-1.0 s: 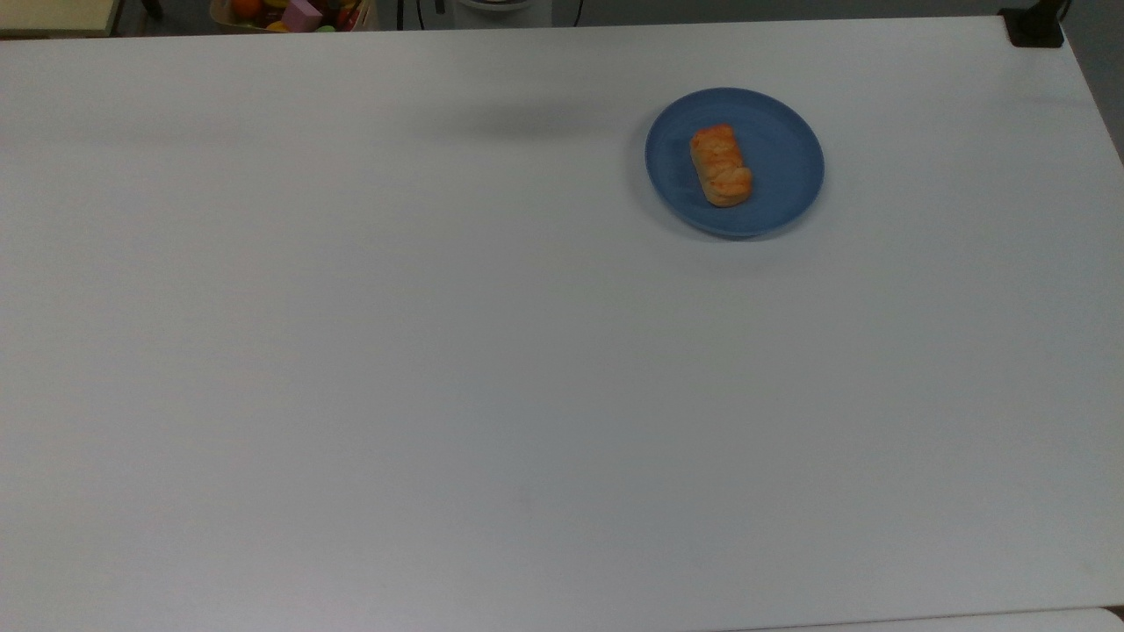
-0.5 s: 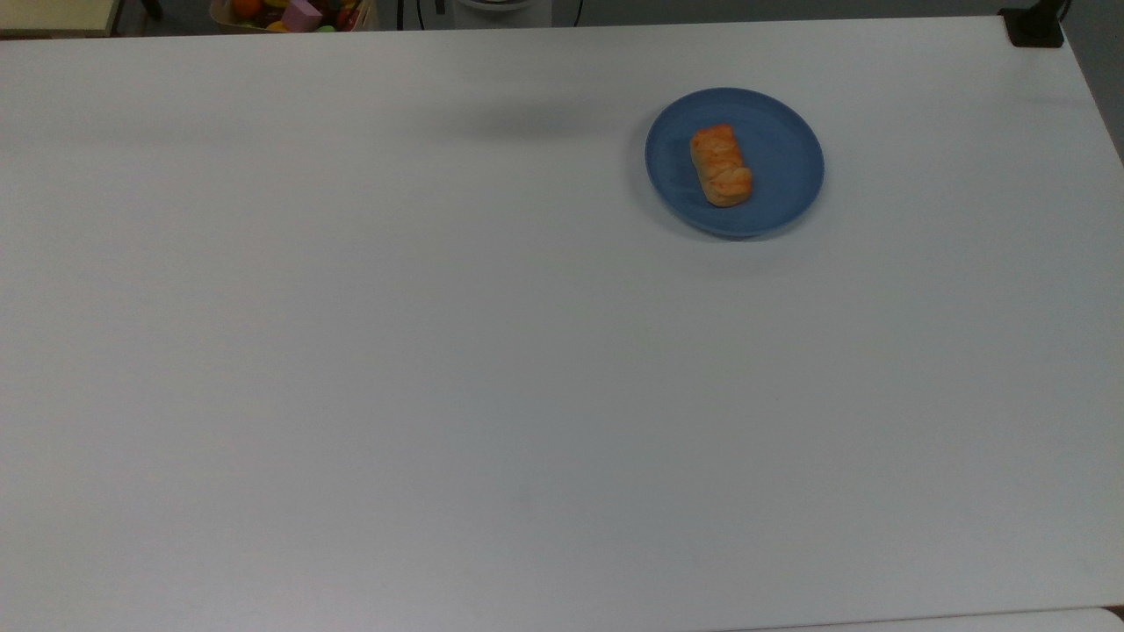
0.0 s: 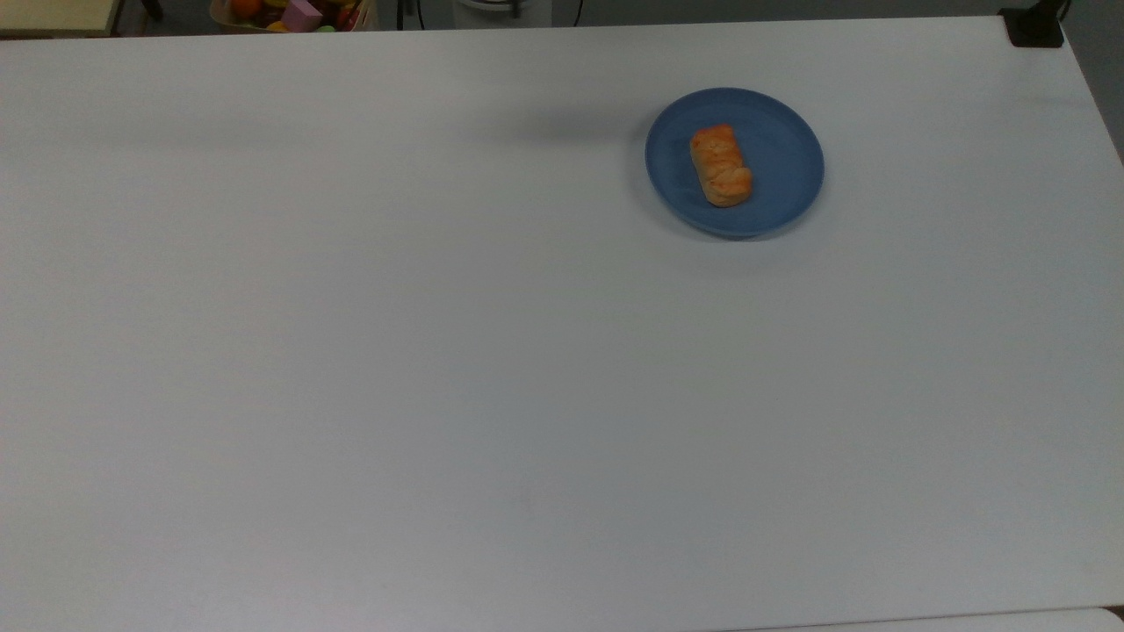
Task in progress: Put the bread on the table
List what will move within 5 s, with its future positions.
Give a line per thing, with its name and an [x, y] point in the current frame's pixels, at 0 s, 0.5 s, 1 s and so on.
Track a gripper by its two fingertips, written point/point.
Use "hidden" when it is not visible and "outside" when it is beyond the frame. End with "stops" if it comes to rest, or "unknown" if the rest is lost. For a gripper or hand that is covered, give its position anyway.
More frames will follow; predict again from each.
golden bread roll: [722, 165] [722, 165] [722, 165] [722, 165] [722, 165] [722, 165] [726, 151] [732, 116] [729, 100] [655, 197] [640, 312]
gripper: [416, 7]/[512, 10] outside [695, 46]/[776, 42] [702, 118]/[776, 114] [690, 153]/[757, 148] [697, 168]/[745, 163] [721, 166]/[733, 166] [725, 118]/[738, 118] [723, 94]/[737, 95] [633, 187]/[649, 189] [628, 323]/[645, 324]

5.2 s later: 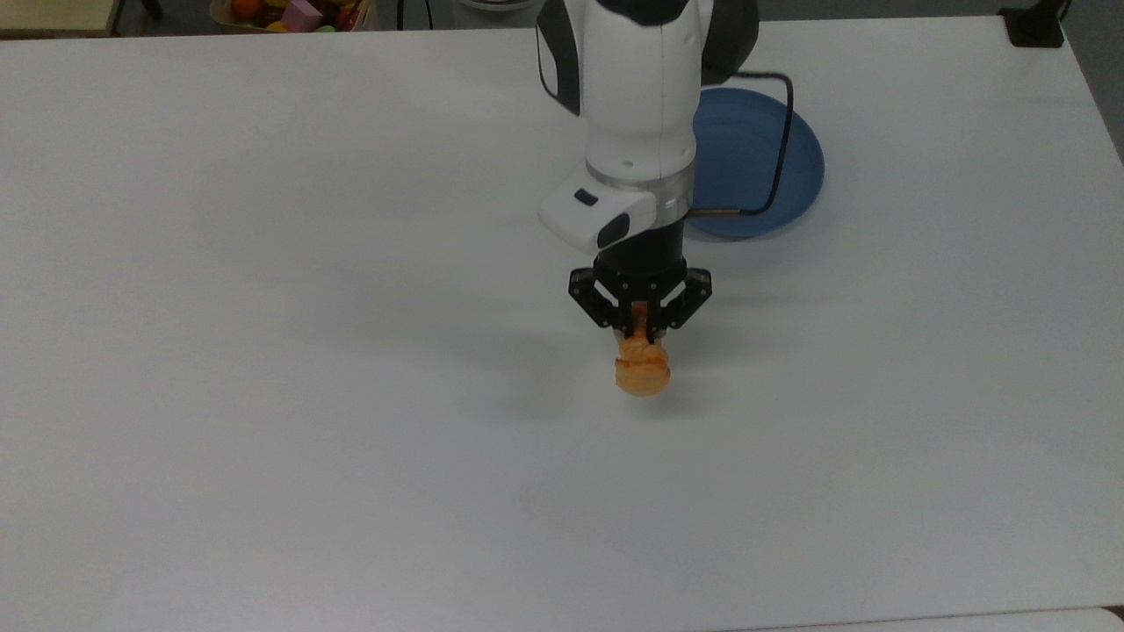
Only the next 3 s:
golden bread roll: [641, 348] [633, 395] [625, 416] stops
gripper: [630, 351]/[647, 352] [620, 401]/[641, 400] [597, 410]/[661, 406] [587, 406]/[672, 401] [517, 292]/[607, 297] [423, 110]/[517, 118] [346, 24]/[442, 31]

